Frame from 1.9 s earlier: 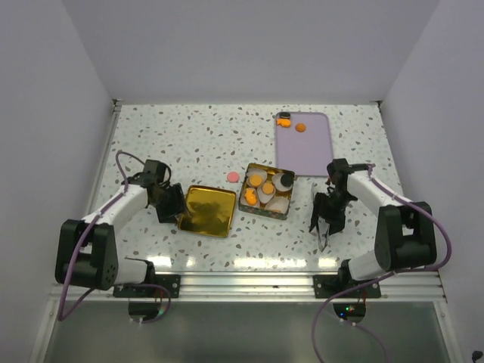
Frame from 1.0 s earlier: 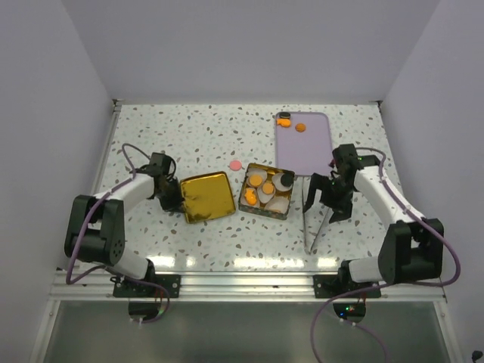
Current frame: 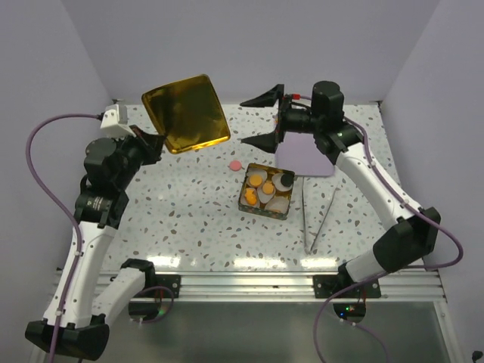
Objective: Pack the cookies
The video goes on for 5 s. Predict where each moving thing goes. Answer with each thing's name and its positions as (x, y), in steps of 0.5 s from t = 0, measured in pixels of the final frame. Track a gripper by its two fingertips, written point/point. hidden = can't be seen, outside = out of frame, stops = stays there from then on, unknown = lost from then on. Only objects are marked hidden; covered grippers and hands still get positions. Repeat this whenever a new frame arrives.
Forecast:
green Christmas tin lid with gold inside: (186, 113) (176, 110) (169, 108) (162, 101) (154, 90) (161, 94) (170, 104) (203, 97) (262, 148) (269, 174) (269, 177)
robot's left gripper: (163, 135)/(163, 135) (155, 134)/(155, 134) (146, 134)/(146, 134) (133, 126)/(133, 126) (127, 117)/(127, 117) (127, 105)/(127, 105) (129, 104)/(141, 107) (138, 116)/(168, 131) (163, 110)/(188, 117) (206, 158)/(220, 156) (219, 161)/(229, 158)
robot's right gripper: (240, 106)/(241, 140) (210, 91)/(210, 126) (209, 77)/(205, 111) (202, 81)/(198, 113) (193, 67)/(187, 98) (188, 80)/(184, 105) (194, 97)/(192, 104) (231, 81)/(230, 84) (280, 149)/(280, 151) (281, 177)/(282, 178) (276, 173)/(277, 174)

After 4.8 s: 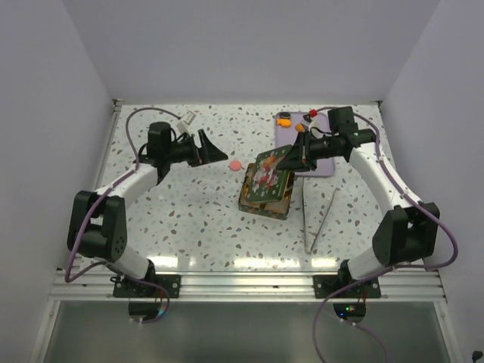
green Christmas tin lid with gold inside: (271, 175) (266, 183) (268, 185) (268, 188) (269, 193) (265, 203) (262, 215) (251, 229) (237, 242) (237, 242) (242, 243)
robot's left gripper: (216, 159)/(227, 156) (223, 162)/(232, 159) (227, 169)/(235, 166) (237, 178)/(244, 175) (238, 177)/(246, 175) (239, 179)/(246, 177) (239, 190)/(248, 190) (236, 190)/(246, 190) (215, 203)/(228, 204) (203, 220)/(219, 219) (212, 227)/(226, 223)
robot's right gripper: (277, 168)/(278, 169) (275, 178)/(276, 179) (284, 181)/(285, 182) (284, 185)/(289, 192) (289, 187)/(297, 194) (288, 187)/(293, 191) (267, 196)/(270, 198) (268, 195)/(271, 197) (269, 190)/(283, 198) (269, 238)/(286, 242) (259, 239)/(273, 244)

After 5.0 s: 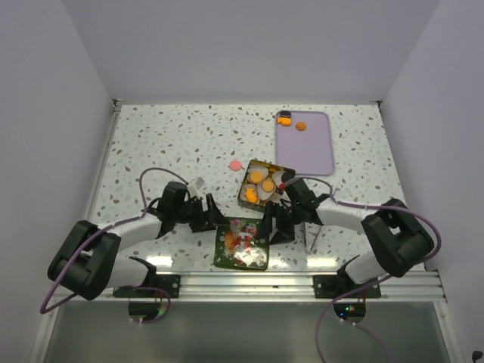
green Christmas tin lid with gold inside: (242, 244) (231, 238) (225, 236) (225, 236) (223, 236) (221, 237) (220, 237) (220, 238) (221, 237) (222, 236) (224, 234)
square tin with cookies in paper cups: (266, 187) (266, 186) (265, 185) (265, 185) (261, 183) stops
robot's left gripper: (214, 228)/(228, 224) (212, 224)/(224, 220) (219, 222)/(231, 219) (193, 217)/(211, 211) (208, 212)/(221, 209) (212, 204)/(223, 203) (206, 206)/(219, 205) (208, 208)/(220, 206) (209, 204)/(220, 203) stops
robot's right gripper: (256, 239)/(270, 244) (247, 239)/(259, 245) (240, 221)/(253, 227) (256, 231)/(271, 236) (241, 227)/(254, 233) (239, 228)/(252, 233) (242, 222)/(256, 227) (239, 226)/(253, 230) (239, 225)/(252, 229) (242, 222)/(255, 226) (244, 221)/(257, 225)

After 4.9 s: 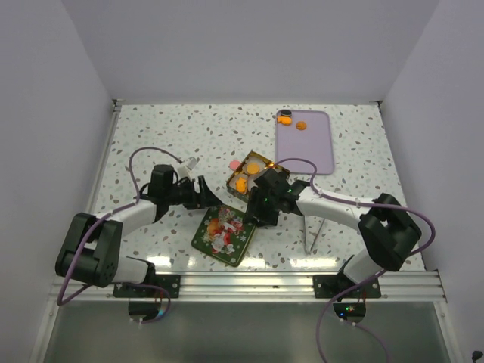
green Christmas tin lid with gold inside: (224, 234) (226, 227) (228, 218) (237, 201) (244, 186) (250, 178) (257, 177) stops
robot's left gripper: (211, 204)/(222, 203) (215, 194)/(226, 194) (221, 184)/(232, 185) (229, 170)/(241, 170) (241, 149)/(252, 149) (248, 147)/(259, 146) (250, 148)/(261, 146) (250, 151)/(261, 149) stops
robot's right gripper: (243, 221)/(257, 225) (244, 217)/(258, 221) (245, 213)/(260, 217) (253, 196)/(267, 201) (259, 181)/(272, 187) (270, 172)/(282, 180) (276, 165)/(288, 174) stops

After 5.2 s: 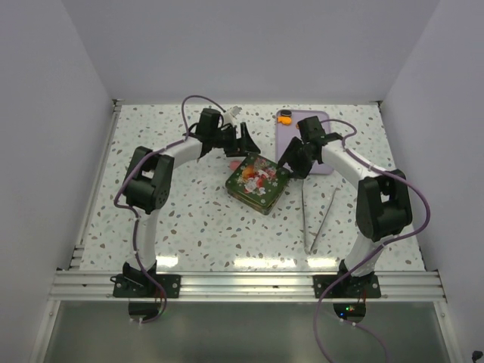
robot's left gripper: (249, 155)/(260, 152) (249, 160)/(262, 156) (251, 161)/(264, 158) (251, 162)/(265, 158) (250, 163)/(264, 160) (240, 162)/(257, 157) (225, 158)/(243, 152) (209, 146)/(229, 141) (170, 147)/(195, 146) (139, 180)/(166, 175) (138, 188)/(164, 184)
robot's right gripper: (277, 168)/(289, 176) (283, 165)/(295, 174) (286, 166)/(300, 175) (267, 183)/(267, 183) (271, 189)/(271, 189) (272, 190)/(272, 190) (278, 177)/(280, 178) (284, 136)/(296, 143) (306, 163)/(327, 168) (302, 181)/(320, 186) (303, 185)/(321, 186)

